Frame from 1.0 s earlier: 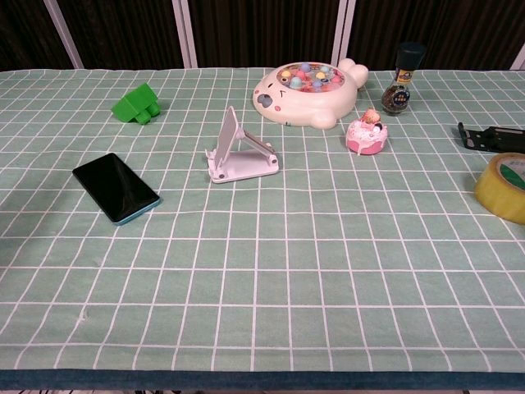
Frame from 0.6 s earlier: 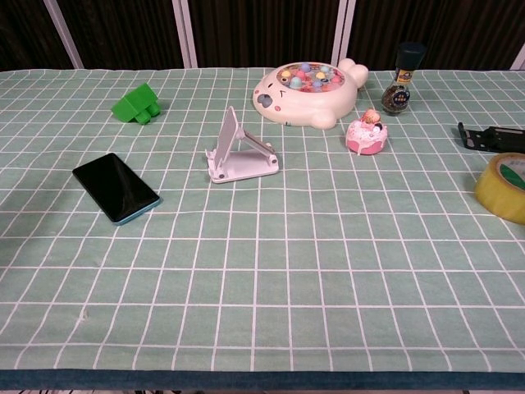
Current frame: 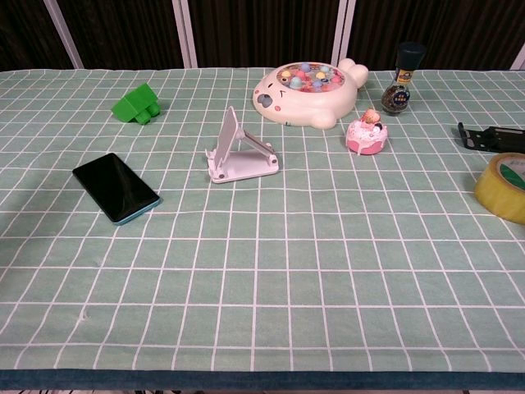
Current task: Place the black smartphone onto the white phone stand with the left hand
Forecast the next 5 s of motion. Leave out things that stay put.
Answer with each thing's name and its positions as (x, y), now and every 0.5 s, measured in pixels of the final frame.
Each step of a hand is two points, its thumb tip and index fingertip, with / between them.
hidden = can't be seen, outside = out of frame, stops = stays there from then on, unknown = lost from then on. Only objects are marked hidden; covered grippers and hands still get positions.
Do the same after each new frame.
black smartphone: (116, 188) (116, 188) (116, 188) (116, 188) (116, 188) (116, 188) (115, 190) (119, 176) (147, 138) (196, 103) (221, 106)
left robot hand: outside outside (9, 167)/(84, 110) (47, 179)/(113, 130) (76, 195)/(134, 152) (86, 205)/(140, 169) (90, 206)/(137, 175) (96, 195)/(138, 161) (133, 163)/(160, 121) (194, 133)/(198, 88) (225, 132)/(218, 97)

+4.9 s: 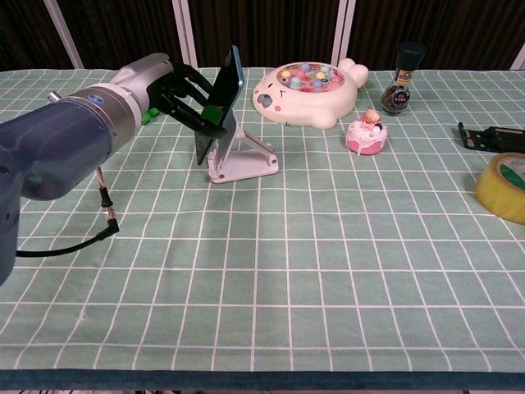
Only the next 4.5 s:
black smartphone: (220, 105) (226, 109) (224, 111) (222, 115) (223, 118) (224, 115) stops
left robot hand: (223, 132)/(217, 96) (232, 133)/(223, 99) (231, 133)/(222, 101) (229, 135)/(220, 105) (229, 139)/(220, 110) (221, 137)/(215, 111) (219, 136)/(212, 106) (216, 140)/(199, 92) (154, 134)/(144, 72) outside

